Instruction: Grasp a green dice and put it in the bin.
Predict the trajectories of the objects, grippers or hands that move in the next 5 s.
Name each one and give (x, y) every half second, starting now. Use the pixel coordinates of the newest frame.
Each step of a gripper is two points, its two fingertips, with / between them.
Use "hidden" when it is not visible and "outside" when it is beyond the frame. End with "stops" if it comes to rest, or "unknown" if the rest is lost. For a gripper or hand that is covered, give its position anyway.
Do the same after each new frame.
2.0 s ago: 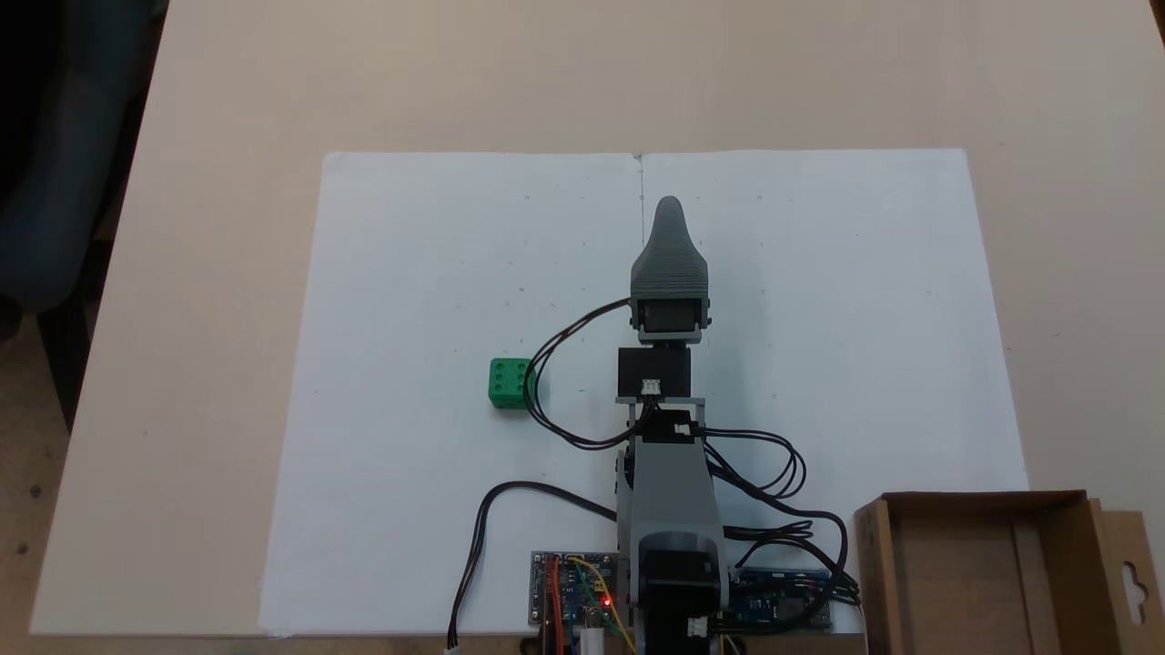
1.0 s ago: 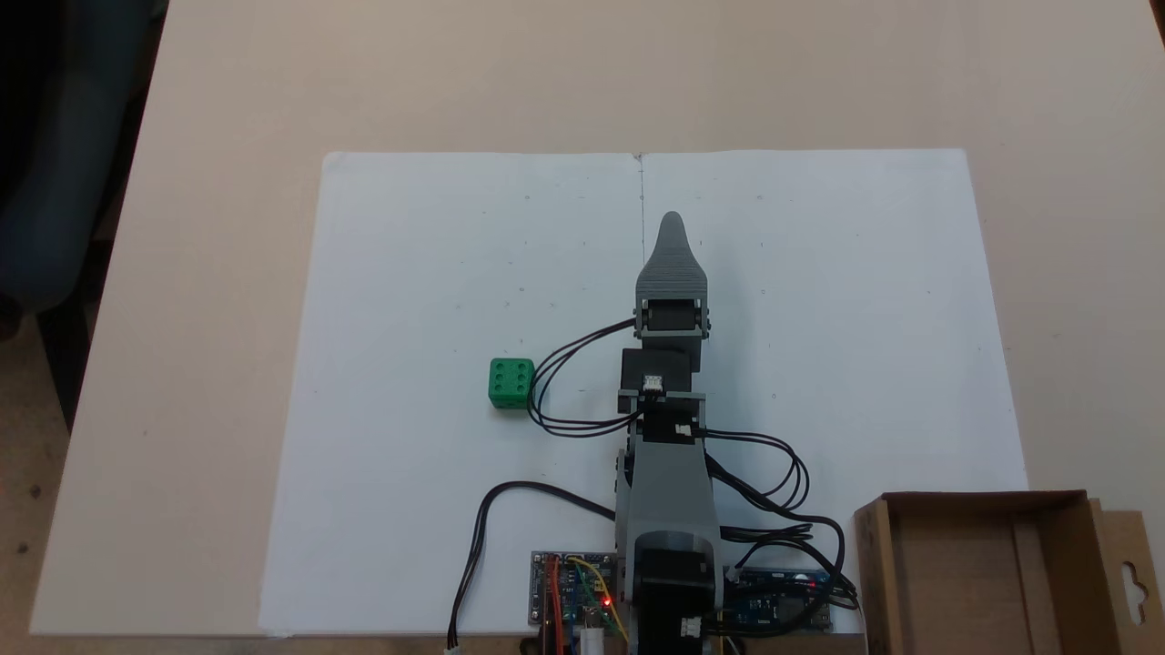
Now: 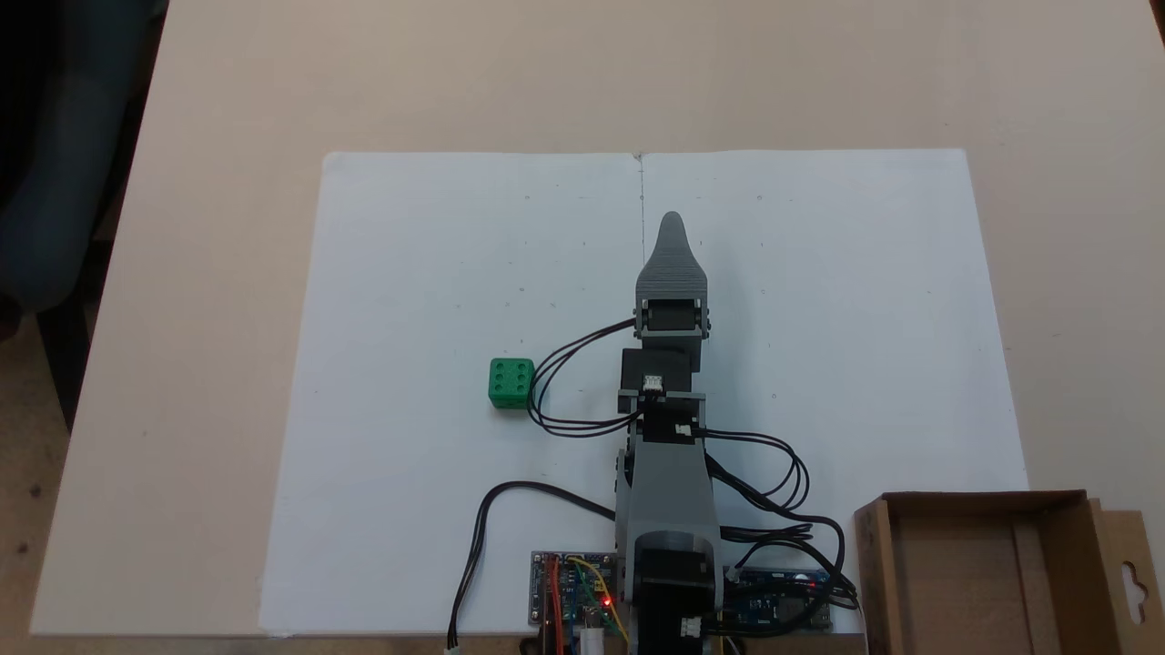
grey robot gripper: (672, 215)/(670, 226) (682, 192)/(680, 203) (683, 164)/(681, 176) (643, 273)/(643, 291) (608, 351)/(608, 371) (588, 350)/(589, 380) (567, 350)/(570, 388) (561, 352)/(562, 398) (555, 356)/(556, 405) (540, 360)/(542, 409) (530, 363)/(532, 412)

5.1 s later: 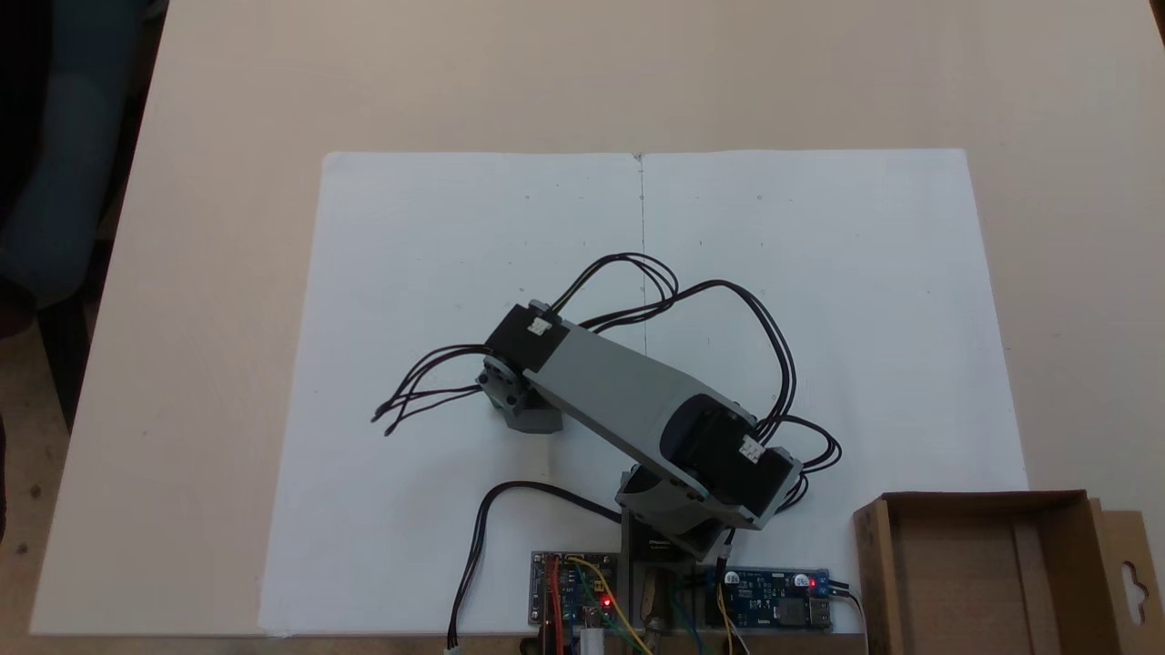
grey robot gripper: (528, 364)/(530, 413) (519, 360)/(521, 409) (512, 364)/(513, 408) (512, 368)/(513, 405) (520, 357)/(518, 392) (530, 342)/(524, 377) (696, 417)/(680, 438) (862, 491)/(836, 500) (1028, 566)/(992, 562) (956, 413)/(928, 418) (884, 260)/(865, 275)

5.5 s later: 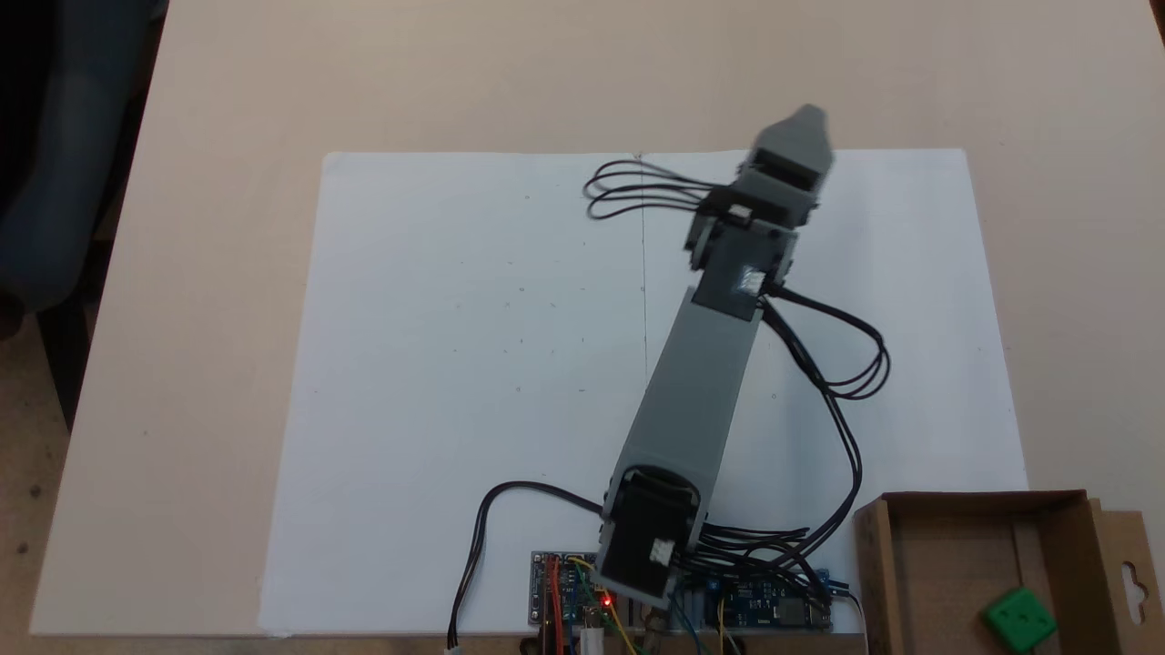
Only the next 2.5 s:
grey robot gripper: (812, 107)/(801, 131) (669, 184)/(669, 202) (675, 229)/(675, 243) (675, 226)/(671, 241) (677, 209)/(665, 230) (679, 198)/(661, 224)

